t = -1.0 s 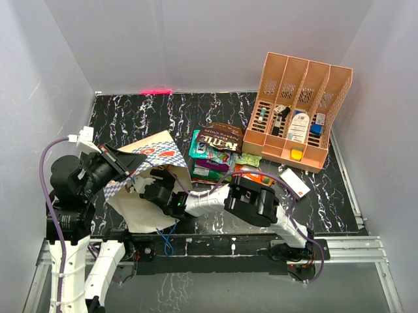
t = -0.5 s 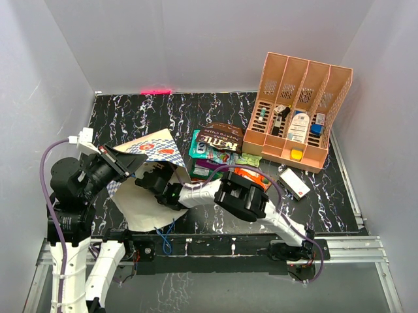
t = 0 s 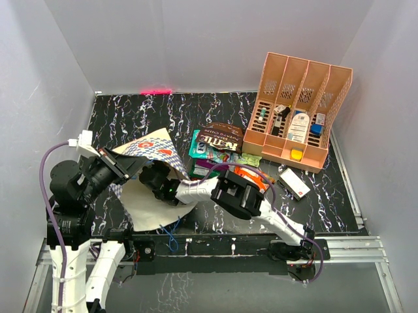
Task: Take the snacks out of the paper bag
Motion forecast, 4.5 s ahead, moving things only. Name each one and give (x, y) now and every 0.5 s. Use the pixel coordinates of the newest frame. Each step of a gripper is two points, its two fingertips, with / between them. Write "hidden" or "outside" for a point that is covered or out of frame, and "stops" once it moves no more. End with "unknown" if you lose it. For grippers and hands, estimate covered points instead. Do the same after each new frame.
blue checkered paper bag: (152, 181) (149, 186) (147, 188) (147, 186) (150, 179) (152, 167) (135, 165) (127, 162) stops
yellow candy packet: hidden (157, 181) (161, 180) (168, 174) (192, 156) (240, 130) (246, 141) (248, 168) stops
robot's left gripper: (146, 157)/(146, 157) (143, 157)/(143, 156) (140, 154)/(140, 154) (141, 148)/(141, 148) (134, 109)/(134, 109) (125, 112)/(125, 112) (99, 130)/(102, 127) (98, 131)/(115, 117) (100, 118)/(124, 107) (97, 104)/(124, 101)
robot's right gripper: (156, 165)/(160, 161) (153, 177)/(154, 176) (156, 191)/(157, 190) (157, 195)/(157, 193) (184, 157)/(185, 155) (230, 134)/(233, 133) (242, 137)/(244, 136) (246, 165)/(247, 164) (233, 155)/(256, 153) (268, 105)/(294, 102)

